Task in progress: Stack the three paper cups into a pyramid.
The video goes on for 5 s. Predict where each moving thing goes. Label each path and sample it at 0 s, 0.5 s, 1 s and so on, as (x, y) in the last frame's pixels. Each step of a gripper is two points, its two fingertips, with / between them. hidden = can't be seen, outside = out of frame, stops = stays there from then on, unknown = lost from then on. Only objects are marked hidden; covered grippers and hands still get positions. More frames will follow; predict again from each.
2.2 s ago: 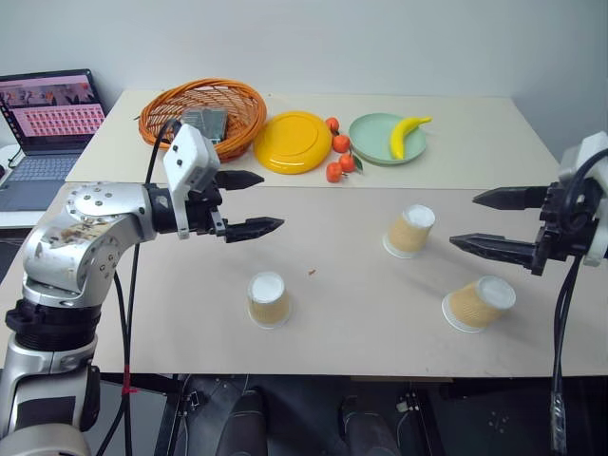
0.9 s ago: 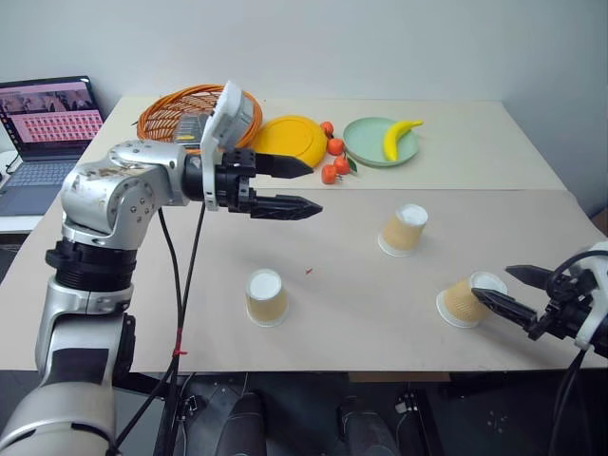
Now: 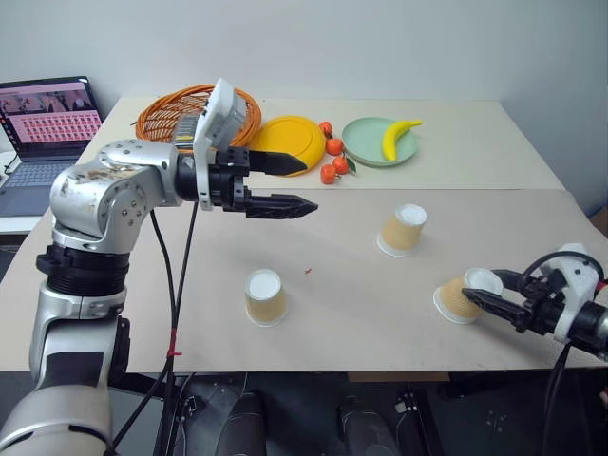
brown paper cup: (467, 295) (428, 272) (377, 270) (332, 267) stops
brown paper cup: (403, 230) hidden hidden hidden hidden hidden (397, 228) (391, 224) (386, 223) stops
left gripper: (308, 167)/(318, 206) (295, 170)/(310, 209) (278, 175)/(298, 215) (263, 181)/(288, 221) (277, 181)/(298, 221) (290, 180)/(308, 220) (294, 175)/(312, 215) (283, 170)/(304, 211) (279, 171)/(303, 211) (277, 170)/(302, 210) (275, 169)/(301, 209)
right gripper: (486, 273)/(461, 290) (443, 245)/(423, 269) (386, 241)/(373, 269) (335, 237)/(330, 268) (387, 227)/(374, 257) (439, 218)/(417, 245) (454, 211)/(429, 235) (421, 205)/(402, 229) (402, 199)/(385, 226) (387, 197)/(371, 224) (381, 198)/(369, 222)

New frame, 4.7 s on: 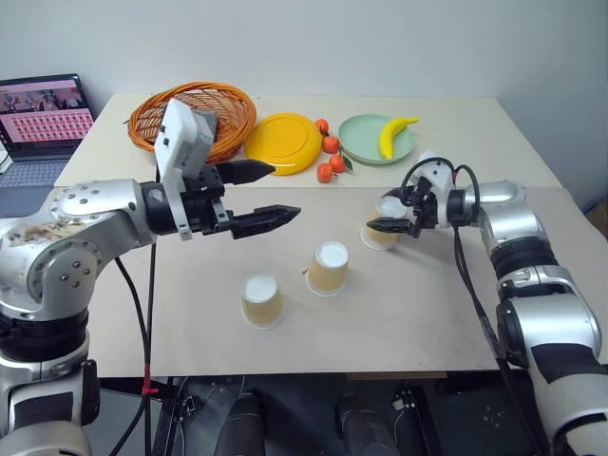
brown paper cup: (384, 223) (386, 223) (406, 246) (385, 261) (379, 267) (373, 271) stops
left gripper: (275, 169)/(301, 209) (275, 168)/(300, 209) (293, 173)/(314, 214) (297, 174)/(317, 216) (297, 173)/(316, 216) (298, 172)/(317, 214) (279, 181)/(301, 220) (260, 190)/(284, 227) (245, 233)/(273, 269) (240, 264)/(270, 298) (251, 266)/(278, 301)
right gripper: (381, 197)/(366, 223) (381, 199)/(371, 220) (396, 220)/(389, 246) (377, 235)/(369, 260) (370, 241)/(363, 268) (364, 244)/(357, 272) (382, 233)/(382, 271) (401, 221)/(408, 271) (407, 225)/(421, 278) stops

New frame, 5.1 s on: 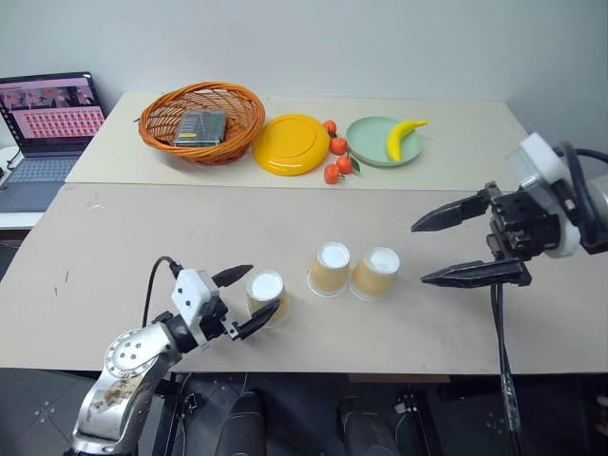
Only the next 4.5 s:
brown paper cup: (267, 299) (268, 290) (269, 233) (311, 201) (356, 209) (361, 229) (366, 240) (368, 245) (368, 246) (362, 246)
left gripper: (254, 266)/(280, 301) (266, 258)/(288, 286) (272, 196)/(293, 225) (319, 159)/(340, 194) (377, 170)/(390, 205) (386, 196)/(393, 230) (390, 209)/(397, 244) (394, 212)/(398, 263) (401, 194)/(408, 246) (359, 105)/(373, 162)
right gripper: (410, 229)/(421, 280) (419, 226)/(426, 276) (428, 227)/(428, 274) (447, 233)/(434, 274) (453, 219)/(433, 260) (460, 219)/(435, 258) (471, 232)/(447, 271) (470, 227)/(445, 267) (471, 222)/(445, 263) (494, 223)/(468, 264)

